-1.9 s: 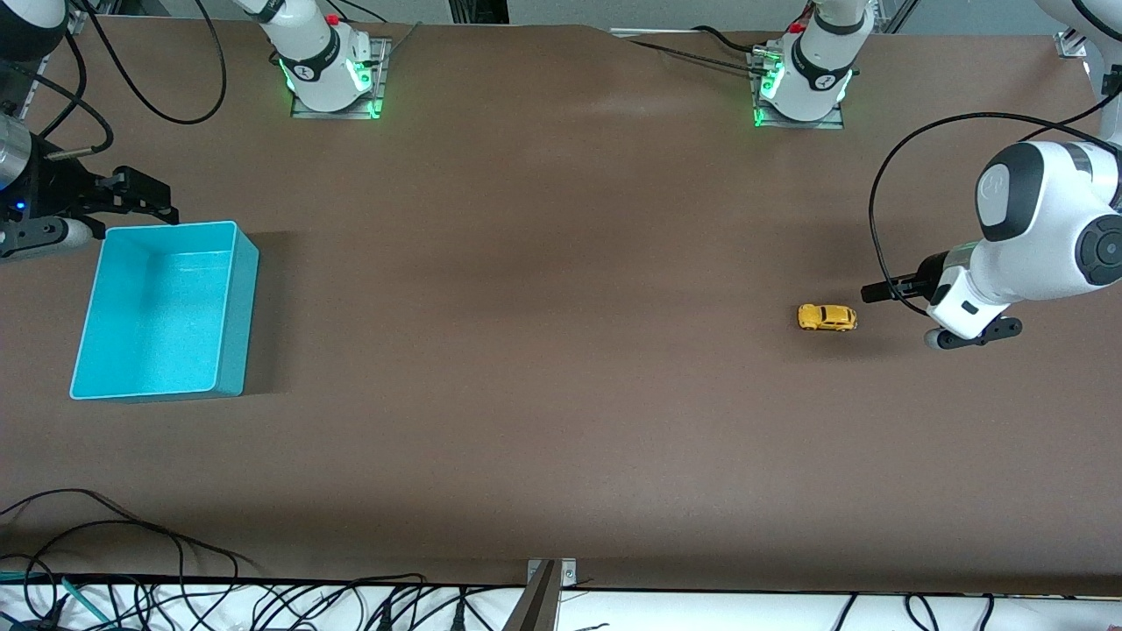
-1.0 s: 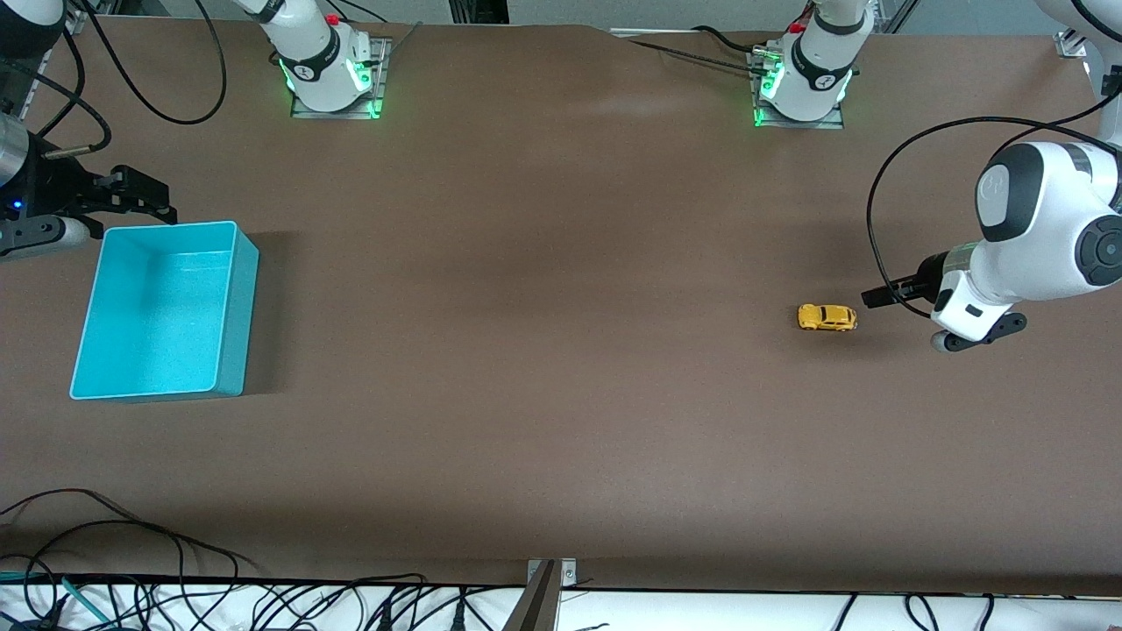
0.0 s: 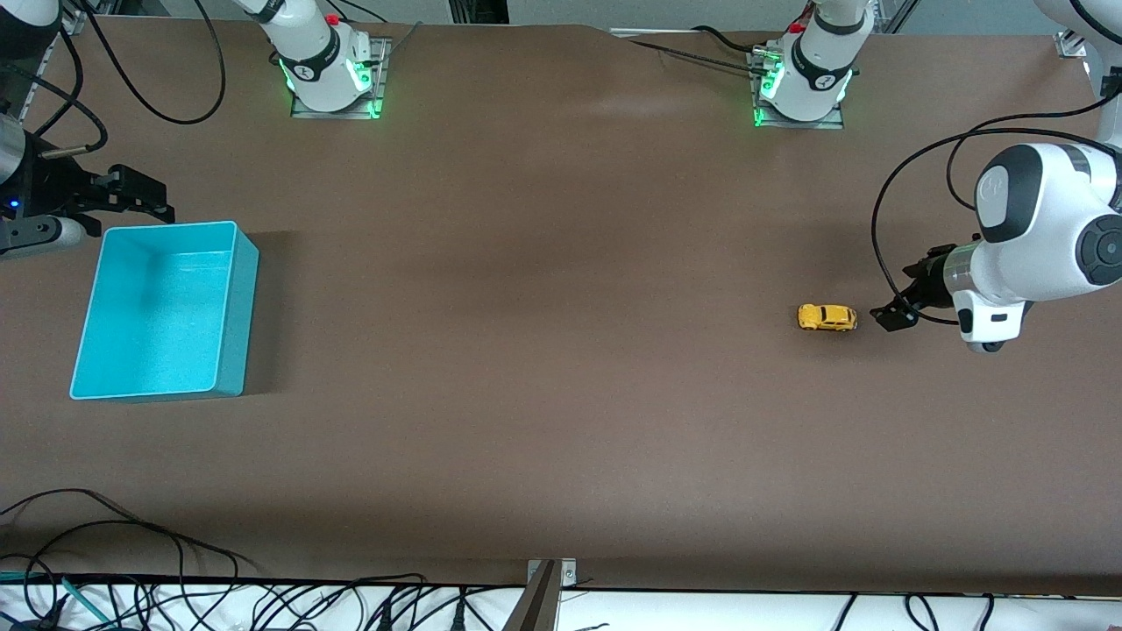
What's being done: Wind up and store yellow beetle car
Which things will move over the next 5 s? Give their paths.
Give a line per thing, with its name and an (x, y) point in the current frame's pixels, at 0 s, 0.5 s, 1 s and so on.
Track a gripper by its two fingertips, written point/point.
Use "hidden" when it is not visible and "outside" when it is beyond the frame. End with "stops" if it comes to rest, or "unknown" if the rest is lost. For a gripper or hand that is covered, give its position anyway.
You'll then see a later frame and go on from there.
yellow beetle toy car: (827, 317) (827, 317) (827, 317) (827, 317) (827, 317) (827, 317) (827, 317) (826, 319) (816, 322) (799, 324) (781, 326)
robot's left gripper: (875, 313)/(905, 273) (883, 322)/(900, 273) (888, 328)/(893, 277) (882, 328)/(886, 276) (871, 336)/(869, 286) (848, 341)/(847, 294) (836, 340)/(837, 295) (829, 328)/(829, 307) (816, 329)/(816, 310) (776, 329)/(775, 310) (781, 332)/(780, 314)

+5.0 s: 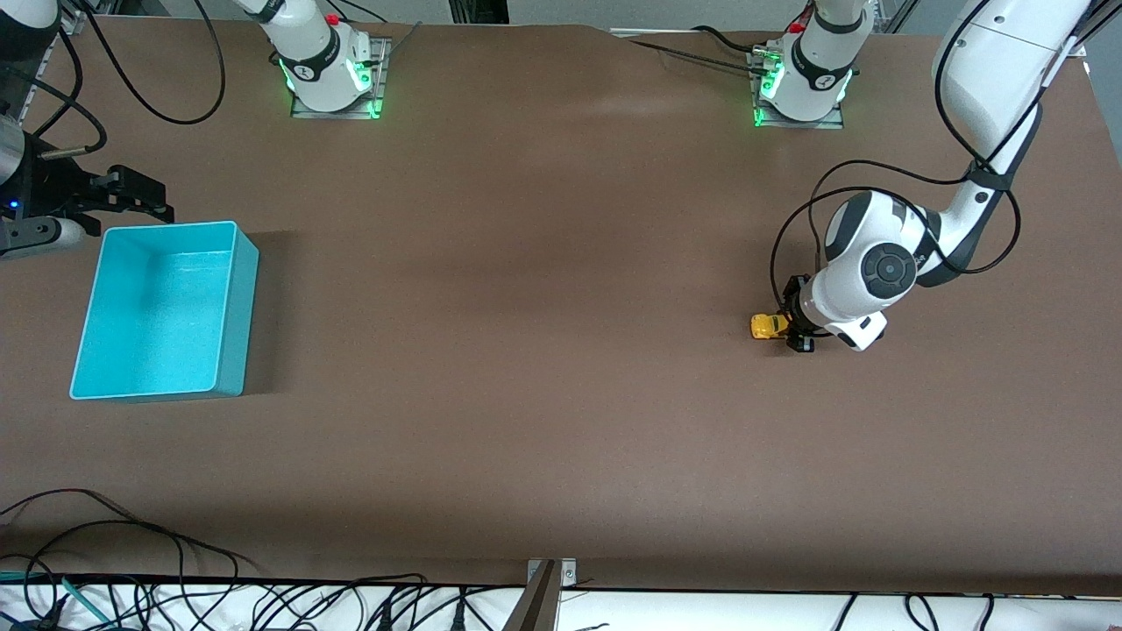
yellow beetle toy car: (780, 326) (816, 330) (845, 331) (870, 333) (861, 333) (813, 334) (610, 345) (420, 360) (332, 370) (286, 375) (286, 375)
robot's left gripper: (783, 332)/(781, 314) (820, 336)/(818, 317) (856, 338)/(854, 319) (879, 339)/(877, 321) (880, 341)/(878, 320) (877, 360)/(872, 320) (874, 367)/(870, 327) stops
robot's right gripper: (101, 228)/(167, 216) (101, 228)/(167, 216) (102, 228)/(168, 216) (102, 228)/(168, 216) (102, 228)/(168, 216) (99, 228)/(165, 216) (93, 227)/(159, 216) (93, 228)/(159, 216) (99, 230)/(164, 218) (110, 237)/(174, 225) (146, 260)/(209, 246)

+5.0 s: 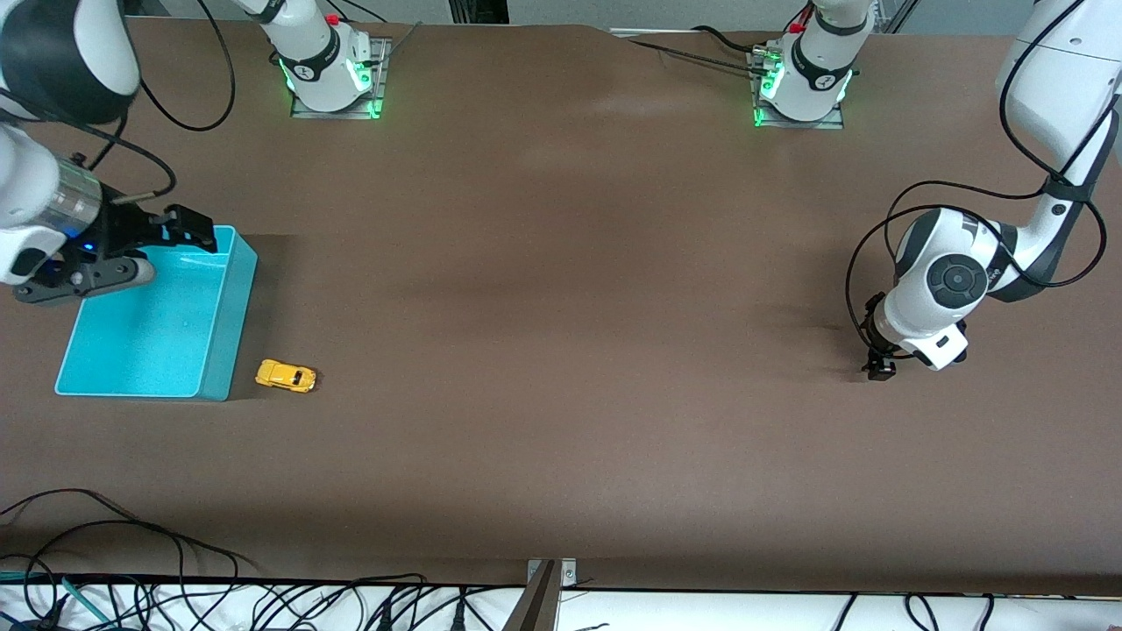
robot's left gripper: (866, 368)/(865, 328) (862, 368)/(862, 328) (861, 368)/(862, 328) (864, 366)/(877, 328) (898, 352)/(928, 317) (916, 327)/(963, 302) (928, 306)/(982, 291) (934, 301)/(993, 287) stops
robot's right gripper: (149, 262)/(212, 248) (195, 285)/(250, 273) (228, 295)/(277, 280) (248, 323)/(284, 286) (268, 348)/(286, 303) (275, 372)/(288, 326) (272, 383)/(285, 337) (272, 389)/(286, 344) (275, 392)/(287, 349) (281, 384)/(286, 364) (279, 387)/(284, 367)

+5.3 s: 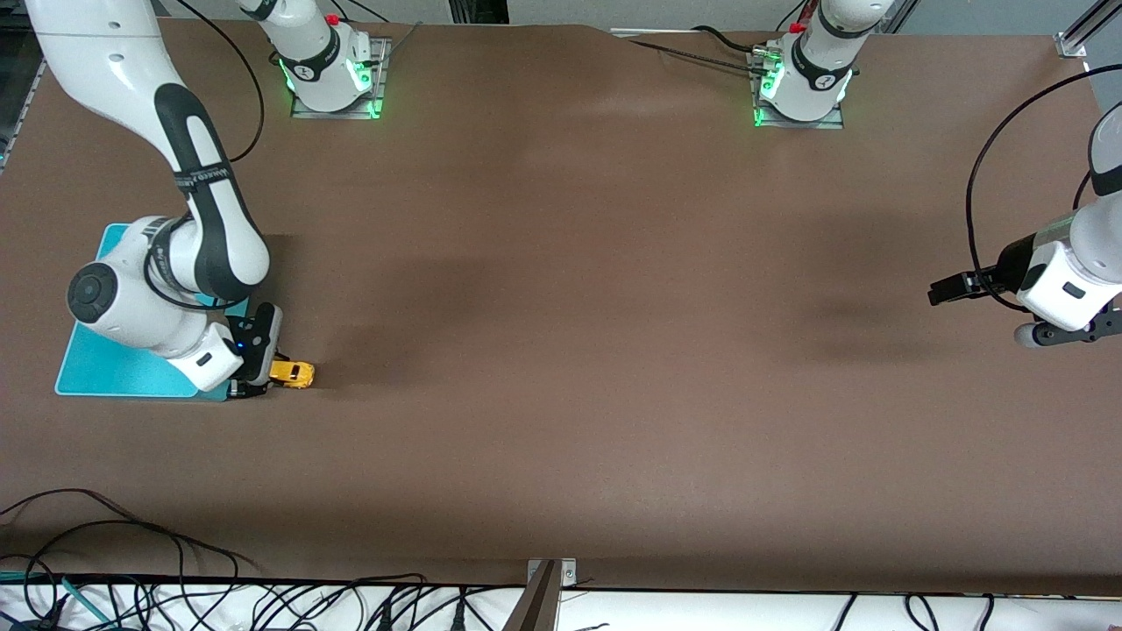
yellow beetle toy car: (284, 372) (256, 344) (198, 308) (169, 299) (182, 310) (179, 303) (181, 289) (186, 288) stops
robot's left gripper: (932, 297)/(991, 287) (922, 298)/(980, 289) (927, 281)/(986, 272) (925, 269)/(984, 262) stops
robot's right gripper: (277, 381)/(282, 360) (247, 353)/(250, 332) (184, 318)/(187, 295) (160, 309)/(161, 288) (175, 321)/(176, 301) (174, 313)/(173, 293) (177, 299)/(176, 279) (181, 295)/(180, 276) (174, 306)/(176, 269) (149, 315)/(158, 270) (131, 306)/(164, 261)

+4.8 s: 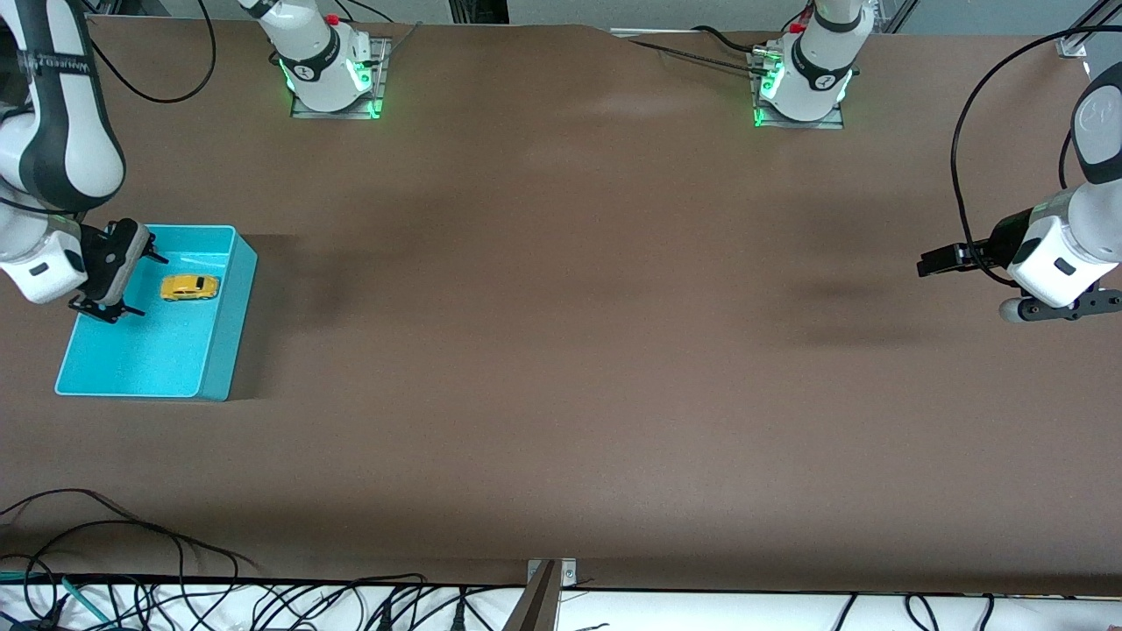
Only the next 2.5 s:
robot's right gripper: (139, 311)/(162, 264) (131, 283)/(177, 246) (146, 256)/(203, 235) (134, 233)/(197, 220) (132, 222)/(199, 213) (131, 221)/(197, 213)

